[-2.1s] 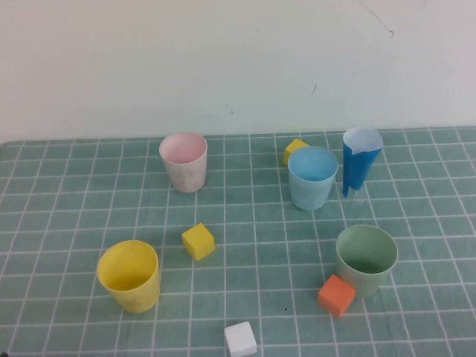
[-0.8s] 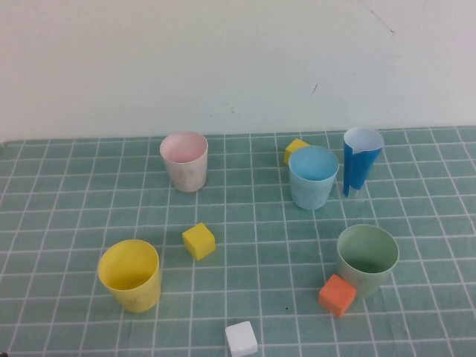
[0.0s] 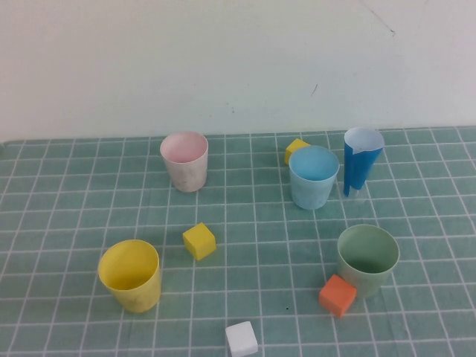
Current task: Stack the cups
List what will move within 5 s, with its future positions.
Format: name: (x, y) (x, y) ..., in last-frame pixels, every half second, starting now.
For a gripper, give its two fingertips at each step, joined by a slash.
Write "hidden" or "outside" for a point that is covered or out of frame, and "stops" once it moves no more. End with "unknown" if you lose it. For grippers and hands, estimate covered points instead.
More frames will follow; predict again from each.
yellow cup: (130, 276) (130, 276) (130, 276) (130, 276) (133, 260) (148, 177) (163, 96) (175, 128) (185, 154) stops
robot's left gripper: outside outside (5, 275)/(5, 275) (55, 261)/(88, 265) (93, 266)/(115, 268) (127, 159)/(129, 159) (152, 104)/(153, 104) (167, 122)/(180, 126) (110, 25)/(111, 25) outside outside
robot's right gripper: outside outside outside outside outside outside outside outside outside (399, 222)/(399, 222) (374, 248)/(390, 226)

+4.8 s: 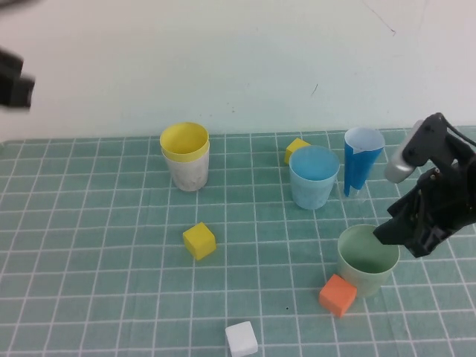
green cup: (367, 260) (360, 238) (341, 190) (318, 140) (316, 151) (314, 162) (312, 168) stops
robot's left gripper: (9, 69)/(10, 69) outside outside outside/(0, 288) outside/(0, 285) outside outside outside outside outside outside
robot's right gripper: (378, 238)/(390, 220) (375, 256)/(379, 251) (336, 109)/(337, 107) (313, 131)/(314, 129) (318, 136)/(319, 134) (320, 122)/(329, 105) outside outside outside stops

